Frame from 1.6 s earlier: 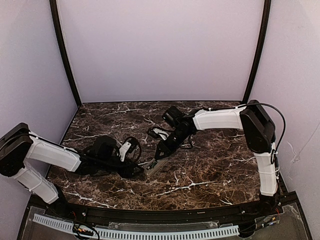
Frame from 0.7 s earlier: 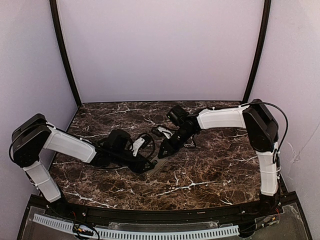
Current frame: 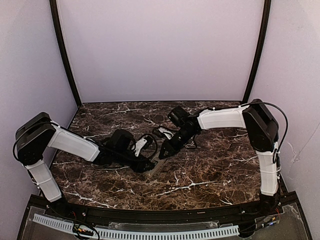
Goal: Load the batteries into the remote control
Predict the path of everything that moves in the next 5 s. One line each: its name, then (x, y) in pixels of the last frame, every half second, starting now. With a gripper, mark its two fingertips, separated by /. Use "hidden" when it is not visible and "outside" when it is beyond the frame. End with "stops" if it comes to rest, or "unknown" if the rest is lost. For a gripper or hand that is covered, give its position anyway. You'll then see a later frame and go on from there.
robot's left gripper: (149, 163)/(154, 167) (145, 159)/(152, 164) (135, 167)/(141, 172) stops
robot's right gripper: (160, 158)/(162, 157) (160, 158)/(162, 157) (155, 157)/(157, 155) (155, 160)/(157, 159) (156, 162)/(158, 160) (156, 161)/(158, 159) (156, 162)/(158, 160) (155, 163)/(157, 161) (155, 164)/(156, 163) stops

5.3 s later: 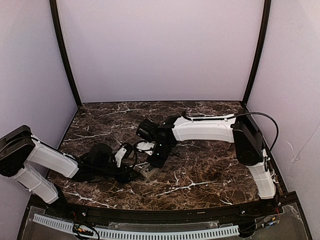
robot's left gripper: (133, 170)/(140, 175) (133, 168)/(140, 173) (135, 165)/(141, 170) (144, 156)/(152, 161) (147, 159)/(154, 163) stops
robot's right gripper: (155, 167)/(157, 164) (155, 168)/(159, 162) (161, 150)/(166, 145) (163, 152)/(168, 149) (160, 156)/(164, 154) (160, 157)/(163, 156) stops

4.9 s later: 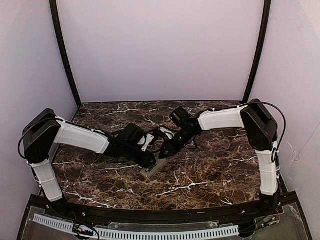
robot's left gripper: (149, 159)/(156, 163) (146, 157)/(154, 163) (134, 153)/(143, 158) (138, 182)/(144, 186) (150, 185)/(154, 188) (146, 174)/(151, 177) (148, 158)/(153, 162) (146, 163)/(151, 166) (150, 163)/(154, 166) stops
robot's right gripper: (160, 158)/(163, 156) (161, 157)/(164, 156) (162, 150)/(166, 148) (155, 149)/(157, 149) (156, 158)/(158, 158) (165, 165)/(167, 165) (166, 164)/(169, 163) (163, 168)/(165, 167) stops

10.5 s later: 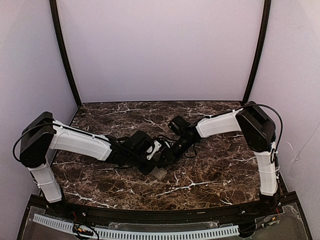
robot's left gripper: (153, 164)/(154, 165) (153, 165)/(154, 166) (152, 164)/(154, 166) (153, 163)/(154, 165) (151, 160)/(155, 163) (151, 152)/(154, 155) (149, 161)/(152, 164) stops

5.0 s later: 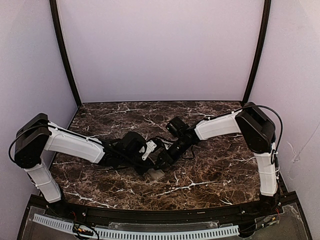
robot's left gripper: (150, 163)/(153, 165) (150, 163)/(153, 166) (152, 164)/(153, 166) (151, 165)/(152, 166) (154, 163)/(155, 164) (154, 160)/(156, 162) (148, 143)/(154, 147) (133, 156)/(139, 160) (133, 165)/(137, 169) (140, 164)/(144, 169) (148, 162)/(152, 166)
robot's right gripper: (156, 170)/(159, 168) (156, 170)/(159, 168) (156, 170)/(160, 168) (156, 170)/(159, 168) (156, 170)/(160, 168) (160, 171)/(166, 167) (160, 173)/(169, 167) (154, 177)/(163, 167) (153, 177)/(161, 169) stops

